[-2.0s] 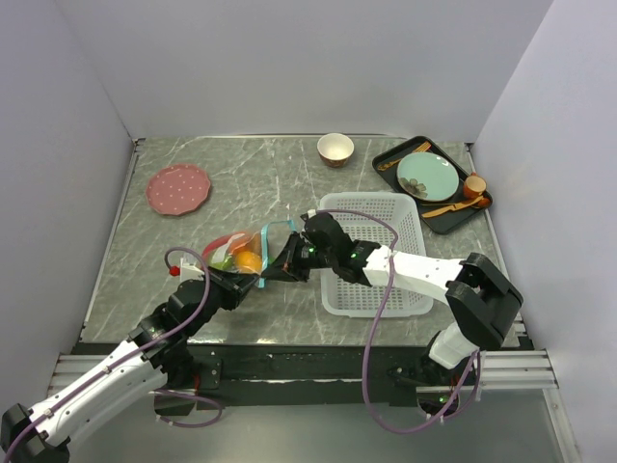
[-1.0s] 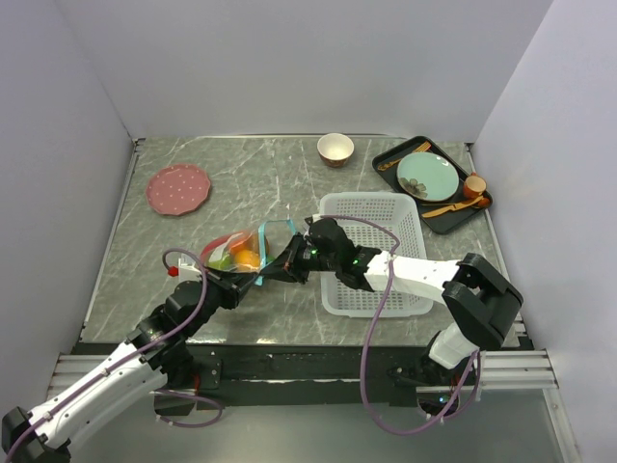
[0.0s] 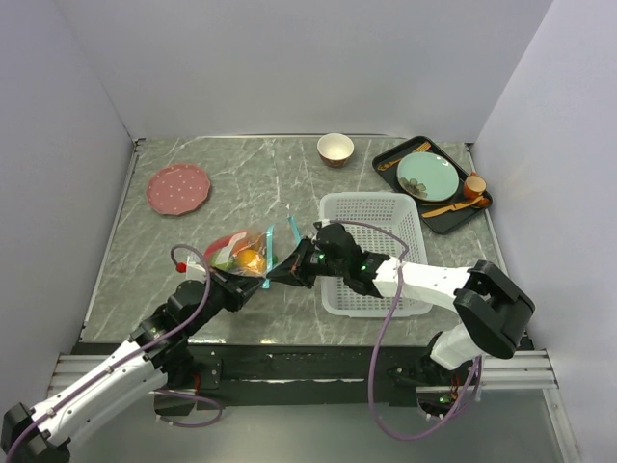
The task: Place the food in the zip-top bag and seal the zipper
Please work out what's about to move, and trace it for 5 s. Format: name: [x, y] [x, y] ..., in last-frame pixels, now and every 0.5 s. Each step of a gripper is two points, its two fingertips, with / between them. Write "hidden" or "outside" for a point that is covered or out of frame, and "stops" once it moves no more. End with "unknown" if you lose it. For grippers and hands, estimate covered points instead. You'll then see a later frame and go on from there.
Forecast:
clear zip-top bag of food with blue zipper: [254, 249] [262, 250] [266, 251] [266, 251] [264, 251] [262, 254] [261, 253] [267, 244] [261, 243] [281, 196] [237, 242]
robot's left gripper: [263, 279]/[263, 279] [276, 280]/[276, 280] [281, 283]/[281, 283] [281, 283]/[281, 283] [279, 285]/[279, 285] [275, 288]/[275, 288] [273, 291]/[274, 290] [266, 288]/[280, 276] [241, 249]/[262, 232] [177, 242]/[193, 217] [169, 250]/[184, 224]
robot's right gripper: [269, 274]/[269, 274] [281, 275]/[281, 275] [287, 277]/[287, 277] [290, 272]/[290, 272] [290, 267]/[290, 267] [293, 259]/[293, 259] [294, 253]/[294, 253] [298, 240]/[298, 240] [287, 225]/[287, 225] [242, 177]/[243, 177] [243, 228]/[244, 228]

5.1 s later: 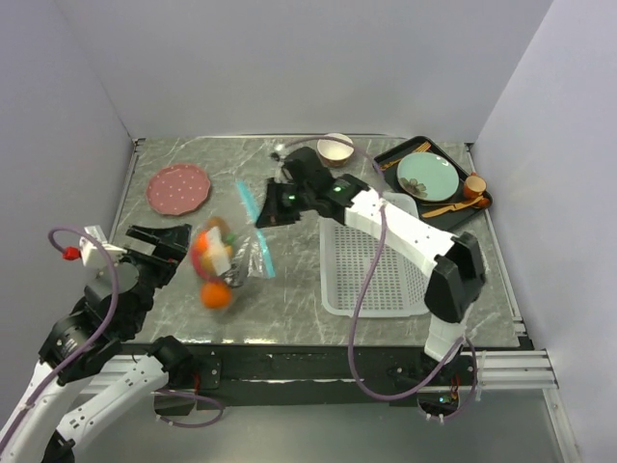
clear zip-top bag of food with blue zipper: [229, 250] [265, 248] [261, 245] [263, 244] [262, 244] [262, 244] [260, 244] [260, 245] [259, 247] stops
robot's left gripper: [172, 250]/[189, 225] [248, 276]/[265, 258] [267, 285]/[275, 264] [279, 277]/[285, 261] [286, 267]/[286, 267] [286, 269]/[286, 269] [280, 272]/[280, 272] [280, 273]/[280, 273] [279, 281]/[279, 281] [277, 284]/[277, 284] [274, 287]/[274, 287]
robot's right gripper: [258, 225]/[259, 225] [298, 248]/[299, 249] [297, 241]/[297, 242] [294, 242]/[295, 242] [293, 240]/[294, 240] [294, 240]/[295, 240] [292, 241]/[293, 241] [294, 240]/[294, 241] [299, 231]/[300, 232] [299, 222]/[300, 223] [302, 216]/[302, 217]

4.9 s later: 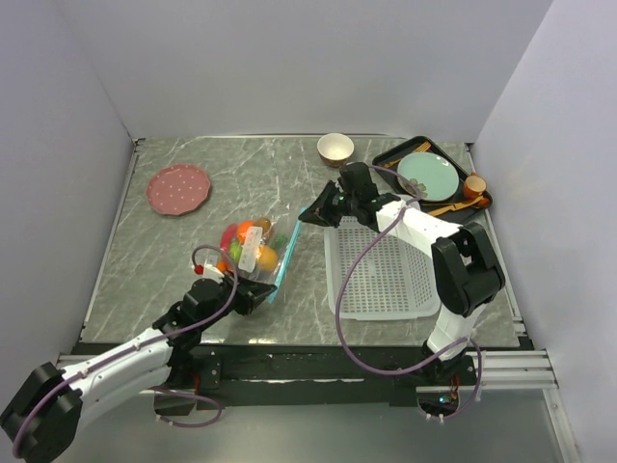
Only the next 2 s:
clear zip-top bag of food with blue zipper: [256, 250] [256, 251] [257, 254] [262, 259] [264, 260]
robot's left gripper: [274, 287]/[274, 287] [273, 288]/[273, 288] [271, 293]/[273, 288] [264, 304]/[273, 287] [242, 290]/[259, 271]
robot's right gripper: [302, 217]/[302, 217] [304, 213]/[305, 213] [305, 208]/[314, 215] [313, 194]/[330, 203] [332, 188]/[357, 198]

